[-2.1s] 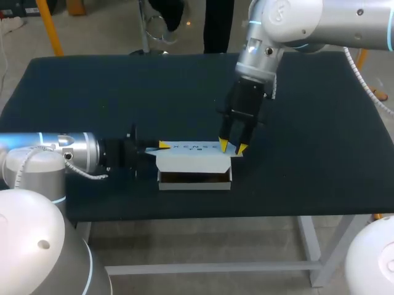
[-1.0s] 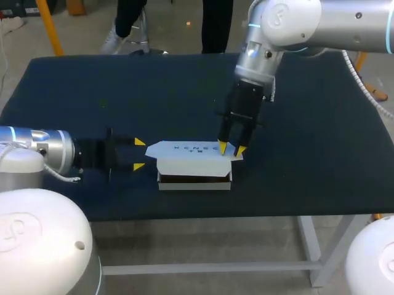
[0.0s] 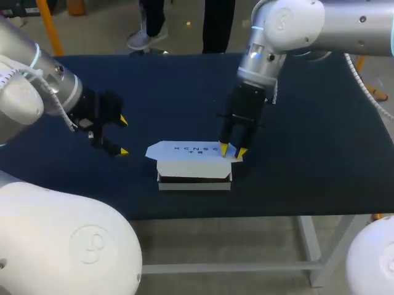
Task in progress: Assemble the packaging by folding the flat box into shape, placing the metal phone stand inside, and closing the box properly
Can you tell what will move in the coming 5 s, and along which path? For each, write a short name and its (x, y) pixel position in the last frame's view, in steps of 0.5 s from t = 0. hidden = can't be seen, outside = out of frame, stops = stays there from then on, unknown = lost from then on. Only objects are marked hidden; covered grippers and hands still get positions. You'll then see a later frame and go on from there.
robot's left gripper: (122, 137) (137, 129) (140, 130) (142, 131) (147, 132) (154, 138) (157, 151) (158, 156) (158, 159) (159, 161) (158, 162)
robot's right gripper: (233, 153) (232, 154) (233, 154) (234, 155) (235, 155) (235, 157) stops

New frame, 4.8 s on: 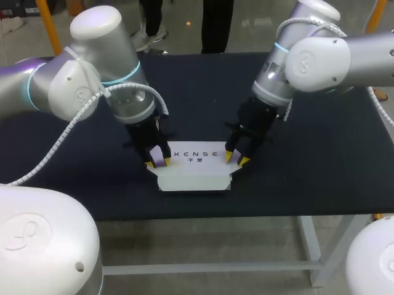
robot's right gripper: (236, 160) (233, 161) (236, 166) (234, 166) stops

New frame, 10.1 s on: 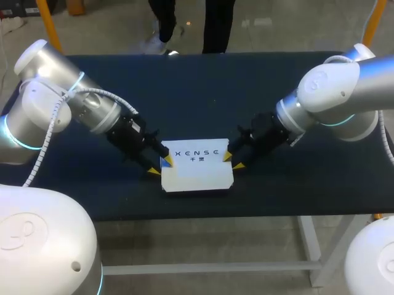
robot's left gripper: (163, 165) (162, 165) (160, 165) (160, 166) (163, 165) (164, 164) (164, 164) (164, 163) (165, 161) (164, 159) (164, 156)
robot's right gripper: (232, 162) (231, 163) (233, 163) (233, 163) (232, 164) (231, 162) (231, 160) (231, 158) (231, 156) (230, 154) (230, 152)

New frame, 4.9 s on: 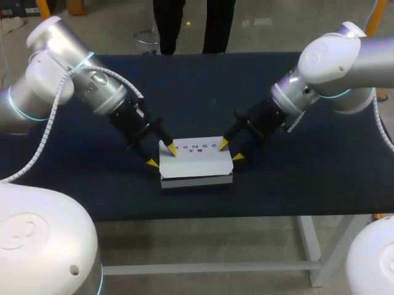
robot's left gripper: (164, 157) (164, 156) (164, 154) (165, 153) (165, 152) (166, 149) (166, 147) (166, 145) (166, 143) stops
robot's right gripper: (230, 153) (229, 151) (229, 150) (229, 148) (228, 147) (228, 145) (228, 144) (228, 142) (228, 140) (228, 138) (228, 136)

